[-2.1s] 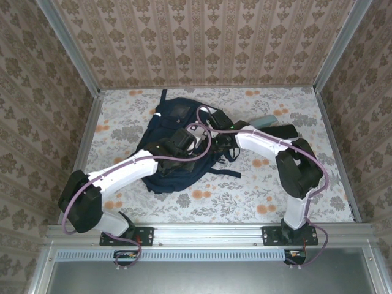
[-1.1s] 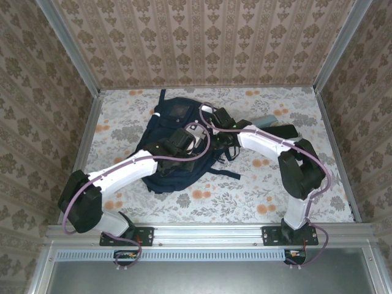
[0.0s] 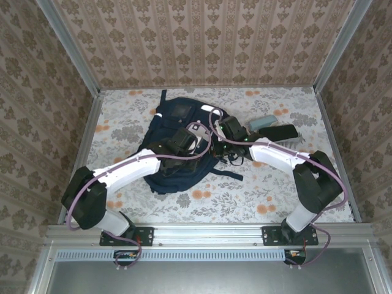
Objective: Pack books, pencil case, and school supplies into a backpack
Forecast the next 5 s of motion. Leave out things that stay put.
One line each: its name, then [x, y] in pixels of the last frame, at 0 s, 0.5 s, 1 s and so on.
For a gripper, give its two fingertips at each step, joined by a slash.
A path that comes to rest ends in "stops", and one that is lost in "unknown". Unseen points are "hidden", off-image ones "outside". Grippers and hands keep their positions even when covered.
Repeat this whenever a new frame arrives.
navy blue backpack: [182, 144] [188, 143] [186, 136] [186, 135] [185, 135] [185, 135] [184, 135] [185, 140] [186, 140] [186, 140] [184, 143]
left gripper: [197, 163]/[196, 166] [198, 150]/[195, 160] [202, 154]/[194, 165] [203, 153]/[195, 162] [200, 150]/[194, 157] [196, 147]/[193, 152] [193, 145]/[192, 148] [198, 144]/[197, 147] [202, 142]/[200, 145] [200, 142]/[198, 145] [196, 143]/[195, 149]
right gripper: [212, 147]/[213, 151] [216, 138]/[216, 141] [216, 125]/[216, 128] [216, 122]/[216, 125] [212, 130]/[212, 135] [208, 140]/[208, 148] [202, 145]/[202, 154] [198, 151]/[199, 161] [194, 160]/[194, 170] [214, 146]/[211, 156] [205, 137]/[202, 146]

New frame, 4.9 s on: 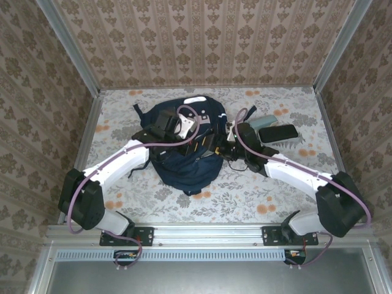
navy blue backpack: [184, 143] [183, 143] [181, 141] [181, 141] [181, 141] [181, 141] [190, 141] [193, 142] [193, 143] [190, 142] [186, 141]
left gripper: [197, 144]/[195, 149] [193, 139]/[192, 152] [188, 161]/[188, 174] [194, 155]/[196, 168] [191, 158]/[193, 165] [187, 161]/[187, 164] [175, 164]/[176, 167] [170, 162]/[171, 165] [174, 161]/[174, 164] [167, 157]/[167, 160] [160, 153]/[160, 156]
right gripper: [206, 137]/[202, 146] [203, 139]/[200, 146] [198, 137]/[196, 142] [198, 137]/[195, 142] [197, 138]/[195, 142] [197, 138]/[195, 143] [204, 137]/[201, 141] [202, 135]/[200, 140] [188, 144]/[185, 150] [185, 143]/[182, 150] [182, 142]/[180, 149]

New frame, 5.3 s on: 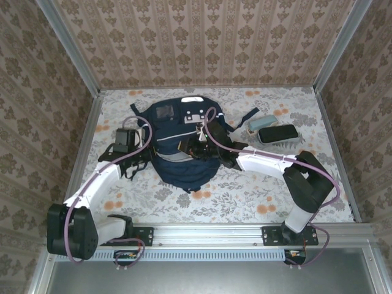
black pencil case: [278, 134] [278, 134] [279, 133] [283, 132] [286, 131] [287, 131] [287, 131] [282, 131] [274, 136] [271, 138] [266, 139]
left gripper: [156, 150]/[156, 153] [155, 146]/[157, 154] [154, 143]/[158, 154] [155, 143]/[159, 154] [157, 143]/[160, 154] [164, 144]/[166, 156] [175, 147]/[175, 160] [190, 152]/[187, 164] [208, 156]/[199, 166] [203, 155]/[197, 160] [196, 151]/[193, 154]
right gripper: [181, 142]/[178, 149] [220, 139]/[223, 145] [253, 136]/[262, 143] [257, 138]/[275, 149] [261, 140]/[289, 155] [263, 142]/[291, 157] [265, 143]/[284, 154] [263, 145]/[275, 153] [257, 154]/[270, 159] [255, 156]/[268, 161] [251, 157]/[264, 162]

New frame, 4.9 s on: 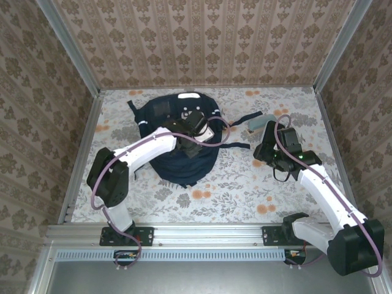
navy blue backpack: [179, 136] [181, 142] [183, 145] [183, 145] [182, 144] [181, 144] [180, 143] [178, 143] [176, 144] [179, 143] [183, 141]
black pencil case: [269, 139] [252, 141] [216, 149] [207, 142] hidden hidden hidden hidden hidden hidden hidden
left gripper: [196, 153]/[194, 156] [194, 145]/[191, 147] [195, 145]/[192, 147] [196, 146]/[194, 149] [196, 147]/[194, 150] [196, 148]/[194, 150] [196, 147]/[193, 149] [194, 143]/[192, 146] [195, 139]/[193, 144] [189, 133]/[187, 143] [173, 129]/[175, 140]
right gripper: [254, 156]/[266, 162] [240, 161]/[254, 164] [211, 167]/[224, 165] [201, 157]/[213, 154] [201, 155]/[211, 150] [201, 152]/[209, 147] [201, 148]/[208, 143] [202, 144]/[209, 139] [205, 145]/[212, 136] [213, 155]/[217, 145] [214, 167]/[217, 157]

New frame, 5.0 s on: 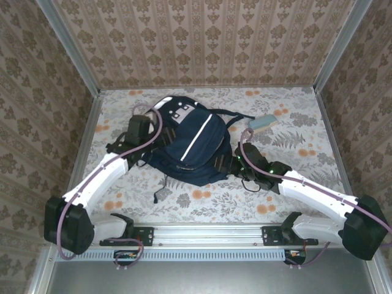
left gripper: [173, 129]/[175, 140] [159, 147]/[164, 154] [164, 147]/[157, 161] [167, 145]/[163, 154] [170, 144]/[168, 147] [170, 144]/[169, 147] [171, 144]/[169, 147] [172, 145]/[171, 148] [171, 145]/[169, 148] stops
right gripper: [214, 167]/[217, 157] [205, 171]/[206, 160] [201, 174]/[202, 163] [189, 174]/[190, 165] [177, 174]/[178, 167] [173, 171]/[174, 166] [170, 168]/[171, 165] [171, 169]/[172, 166] [169, 169]/[171, 165] [167, 168]/[169, 164] [165, 167]/[167, 164]

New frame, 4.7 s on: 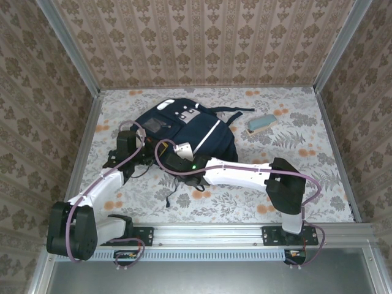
left gripper: [168, 145]/[166, 148] [168, 145]/[166, 148] [167, 145]/[165, 148] [166, 145]/[164, 149] [165, 146]/[163, 149] [165, 146]/[163, 149] [165, 146]/[163, 149] [164, 146]/[162, 149] [164, 145]/[162, 148] [164, 148]/[161, 152] [164, 147]/[151, 165]
right gripper: [166, 168]/[168, 164] [165, 167]/[167, 164] [162, 165]/[164, 162] [170, 169]/[171, 165] [179, 173]/[179, 167] [183, 172]/[183, 165] [185, 171]/[185, 165] [187, 174]/[186, 169] [188, 178]/[188, 172] [194, 179]/[192, 170] [200, 177]/[199, 167]

